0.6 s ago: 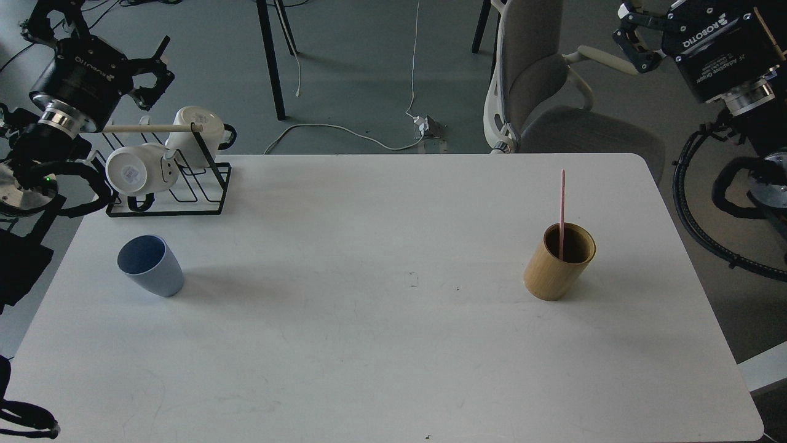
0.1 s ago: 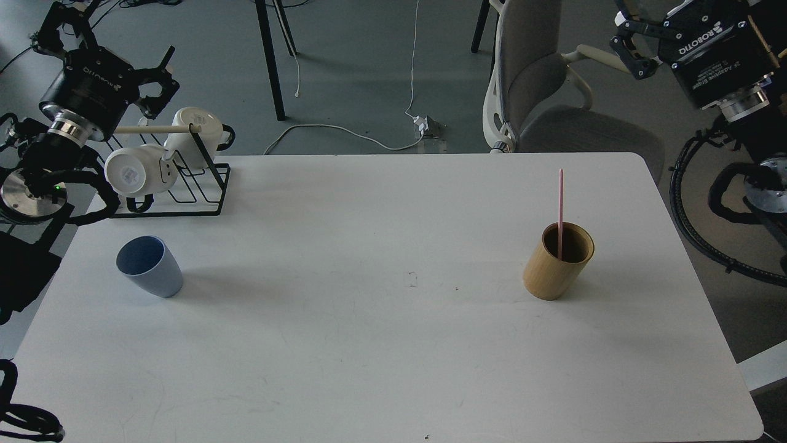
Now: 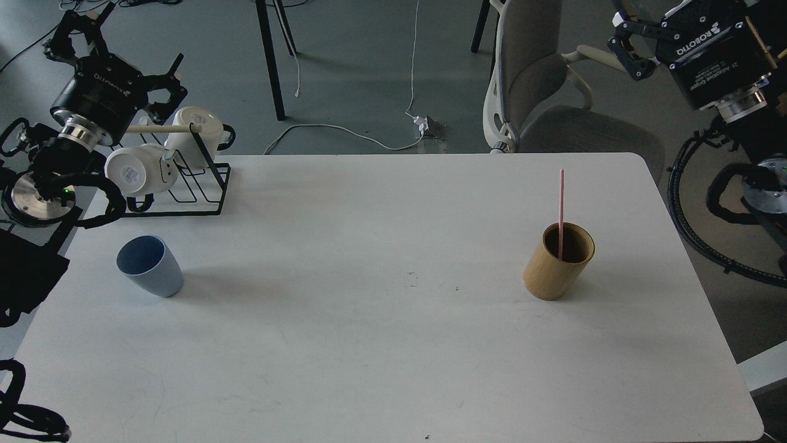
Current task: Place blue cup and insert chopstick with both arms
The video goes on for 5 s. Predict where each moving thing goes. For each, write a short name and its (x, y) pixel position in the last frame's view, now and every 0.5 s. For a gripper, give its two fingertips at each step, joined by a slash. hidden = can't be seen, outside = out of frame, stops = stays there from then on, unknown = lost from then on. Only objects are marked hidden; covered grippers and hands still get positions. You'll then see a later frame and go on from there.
blue cup: (150, 266) (150, 266) (150, 266) (150, 266) (150, 266) (150, 266) (149, 264) (269, 266) (391, 271) (399, 280) (400, 284)
robot's left gripper: (124, 12)/(184, 58) outside (214, 79)/(181, 83) (122, 219)/(78, 201) (124, 245)/(91, 234) (129, 255)/(105, 248) (122, 251)/(122, 251) (220, 213)/(220, 213) (396, 244)/(396, 243) (392, 261)/(390, 257) (398, 264)/(379, 234)
robot's right gripper: outside outside/(551, 24) outside/(534, 32) outside/(543, 49) (606, 2)/(551, 60) (608, 12)/(555, 69) (608, 23)/(556, 79) (628, 13)/(573, 68) outside/(601, 38) stops

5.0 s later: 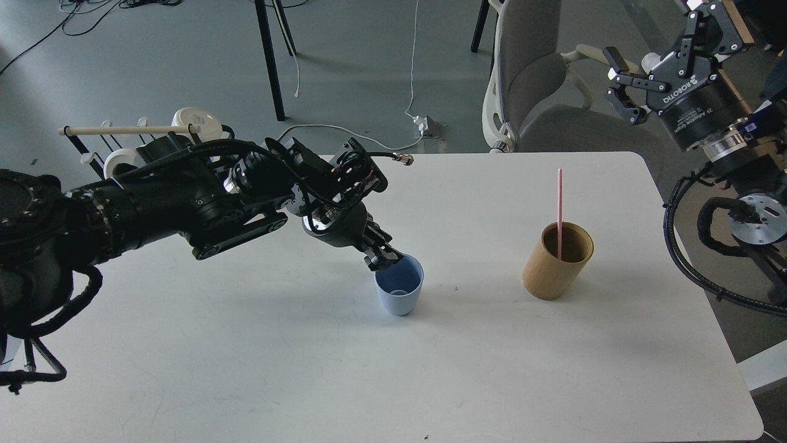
pink chopstick: (561, 228) (561, 228) (561, 228) (561, 228) (571, 205) (583, 177) (558, 94) (407, 138) (376, 186) (388, 203) (392, 237)
robot's left gripper: (398, 263)/(378, 232) (374, 107)/(350, 125) (193, 2)/(238, 57) (196, 24)/(238, 76) (194, 32)/(236, 82) (200, 44)/(241, 93) (199, 91)/(234, 134) (210, 141)/(237, 180) (210, 141)/(238, 180) (215, 147)/(242, 187) (215, 146)/(242, 185)
robot's right gripper: outside/(607, 38) outside (626, 77)/(658, 79) (531, 194)/(562, 184) (541, 189)/(542, 189) (558, 177)/(558, 177) outside (356, 109)/(356, 109) (360, 151)/(360, 151) (370, 159)/(370, 159) (371, 200)/(384, 187)

